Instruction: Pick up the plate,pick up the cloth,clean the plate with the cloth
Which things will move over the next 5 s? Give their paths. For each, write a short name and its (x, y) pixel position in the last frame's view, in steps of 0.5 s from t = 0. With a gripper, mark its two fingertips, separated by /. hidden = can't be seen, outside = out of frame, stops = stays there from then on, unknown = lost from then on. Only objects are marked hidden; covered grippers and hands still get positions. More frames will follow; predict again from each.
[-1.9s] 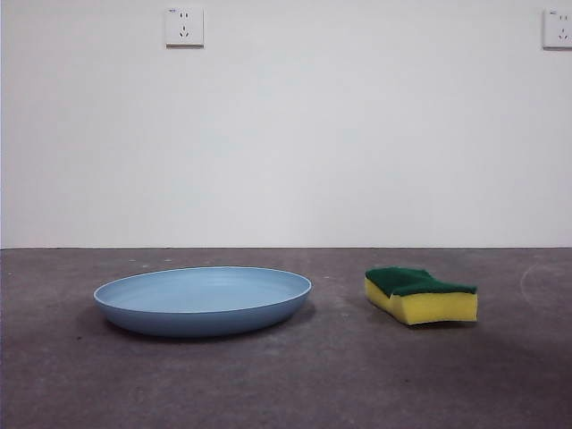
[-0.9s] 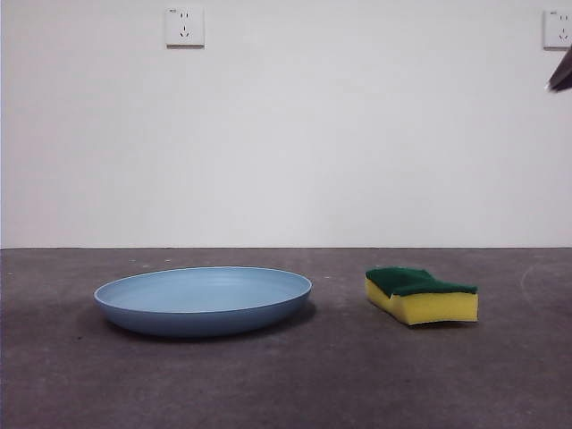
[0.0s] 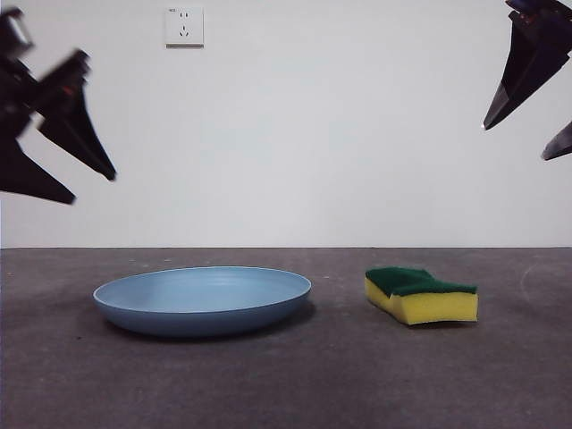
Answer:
blue plate: (203, 300) (203, 300) (211, 302) (201, 211) (173, 125) (152, 127) (223, 163) (278, 145) (293, 141) (297, 136) (299, 129)
yellow and green sponge: (420, 296) (420, 296) (420, 296) (420, 296) (424, 299) (418, 264) (330, 112) (246, 125) (332, 131) (335, 148) (324, 130)
left gripper: (113, 178)/(73, 201) (151, 269)/(107, 282) (141, 295)/(128, 295) (131, 192)/(119, 191) (99, 108)/(88, 108) (78, 103)/(67, 102) (146, 140)/(133, 137) (192, 126)/(180, 124) (205, 120)/(193, 118) (211, 113)/(199, 112) (210, 112)/(199, 111)
right gripper: (484, 128)/(542, 158) (484, 128)/(542, 158) (477, 123)/(533, 156) (421, 148)/(470, 164) (401, 277)/(450, 268) (408, 271)/(433, 262) (325, 112)/(342, 110) (251, 120)/(268, 121) (331, 137)/(345, 132) (335, 149)/(351, 144) (324, 133)/(341, 129)

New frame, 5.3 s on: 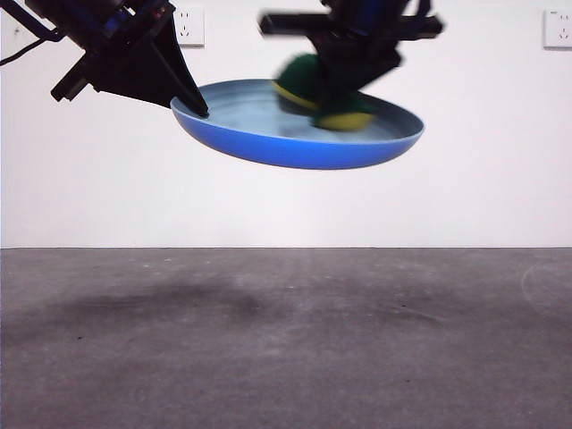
blue plate: (298, 124) (250, 180) (187, 280) (196, 298) stops
yellow and green sponge: (324, 95) (285, 51) (385, 4) (424, 64) (400, 216) (408, 287) (412, 294) stops
left gripper: (206, 115)/(195, 114) (170, 161)/(160, 159) (131, 253)/(113, 251) (162, 217)/(122, 220) (152, 71)/(101, 89) (131, 23)/(79, 47) (114, 35)/(84, 48) outside outside (34, 43)/(30, 51) (23, 63)/(19, 72)
right gripper: (322, 107)/(338, 101) (248, 82)/(265, 80) outside outside (395, 218)/(412, 213) (378, 284)/(432, 279) (402, 185)/(445, 184) outside outside outside outside

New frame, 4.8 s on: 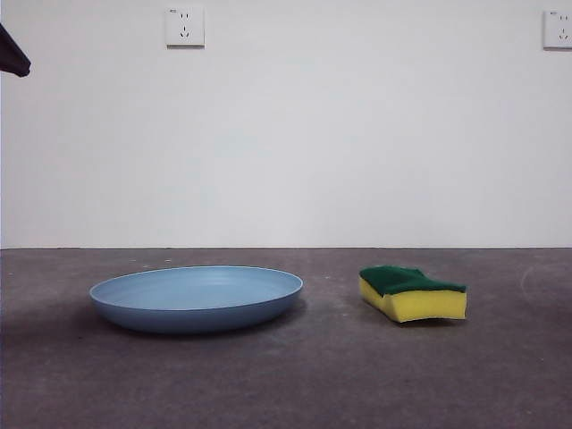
left gripper: (30, 66)/(25, 75) (12, 57)/(8, 67) outside outside outside outside outside outside outside outside outside

